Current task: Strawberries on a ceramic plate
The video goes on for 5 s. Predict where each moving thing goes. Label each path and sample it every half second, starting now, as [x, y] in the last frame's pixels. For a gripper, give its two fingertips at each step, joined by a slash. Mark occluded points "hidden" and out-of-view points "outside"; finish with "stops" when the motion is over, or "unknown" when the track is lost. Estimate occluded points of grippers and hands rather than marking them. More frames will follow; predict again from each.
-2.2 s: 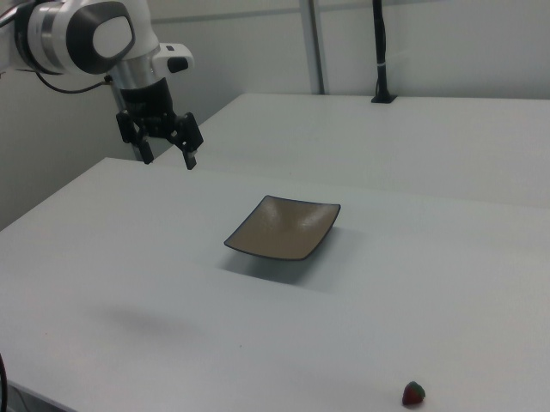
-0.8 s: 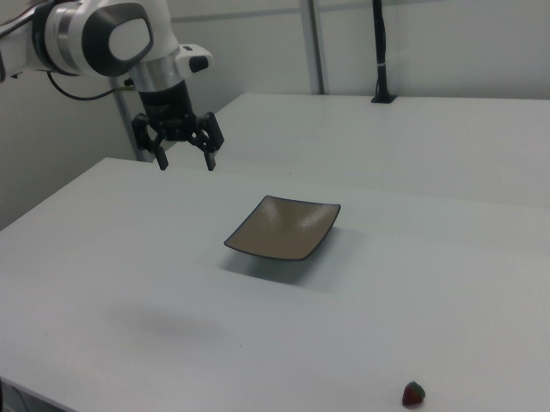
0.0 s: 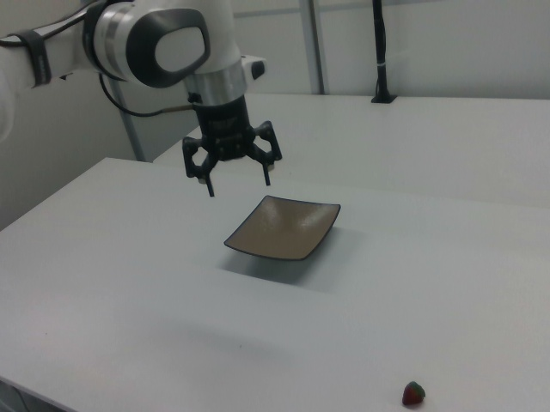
red strawberry: [413, 394] [413, 394] [413, 394] [413, 394] [413, 394] [413, 394] [412, 395] [408, 381] [398, 351] [389, 321] [345, 266]
gripper: [266, 184]/[215, 194] [314, 211]/[261, 222] [353, 254]/[301, 266] [386, 300]/[335, 314] [415, 333]/[367, 356] [425, 369]/[378, 394] [421, 384]/[399, 396] [419, 386]/[404, 395] [421, 373]/[407, 381] [400, 318]/[384, 325] [356, 261]/[339, 266]

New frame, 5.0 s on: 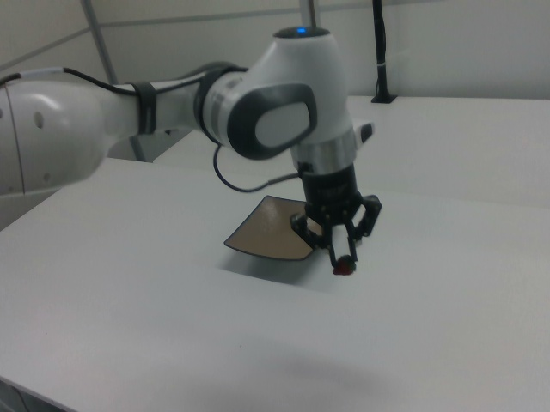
red strawberry: [345, 265] [306, 234] [267, 204] [260, 199] [272, 209] [284, 220] [287, 226] [289, 232] stops
gripper: [355, 261]/[338, 265] [309, 217]/[293, 219] [265, 195]/[251, 194] [271, 192]/[258, 192] [287, 203]/[276, 202] [291, 217]/[280, 216] [296, 223]/[273, 222] [299, 205]/[264, 203] [258, 179]/[220, 174] [221, 169]/[182, 163] [197, 170]/[159, 162]

